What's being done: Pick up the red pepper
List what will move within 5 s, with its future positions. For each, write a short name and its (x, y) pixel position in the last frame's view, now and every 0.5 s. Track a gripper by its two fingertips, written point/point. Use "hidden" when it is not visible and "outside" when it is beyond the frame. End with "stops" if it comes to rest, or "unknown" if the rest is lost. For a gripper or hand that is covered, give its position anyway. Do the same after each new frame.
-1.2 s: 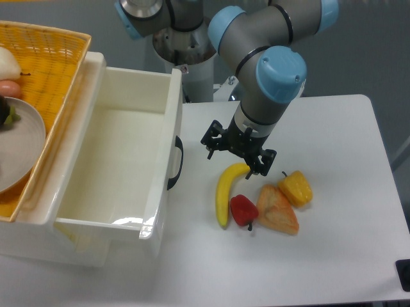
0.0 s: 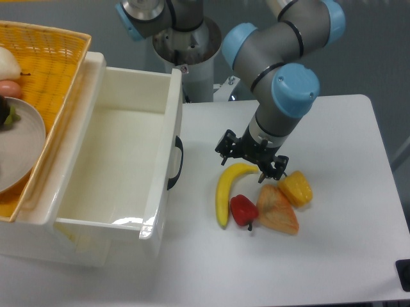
gripper: (259, 179)/(224, 162) (265, 187)/(232, 175) (260, 194)/(227, 185) (260, 203)/(227, 197) (261, 209)/(228, 203) (262, 213)/(230, 208) (269, 216)/(237, 211) (266, 215)/(234, 210) (263, 214)/(231, 209) stops

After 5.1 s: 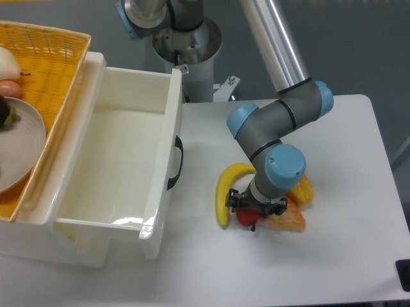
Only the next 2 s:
red pepper: (248, 212) (249, 212) (251, 212) (251, 204) (250, 197)
gripper: (263, 214)/(234, 209) (261, 215)/(237, 210) (263, 215)/(238, 210) (266, 214)/(241, 206) (263, 207)/(241, 191)

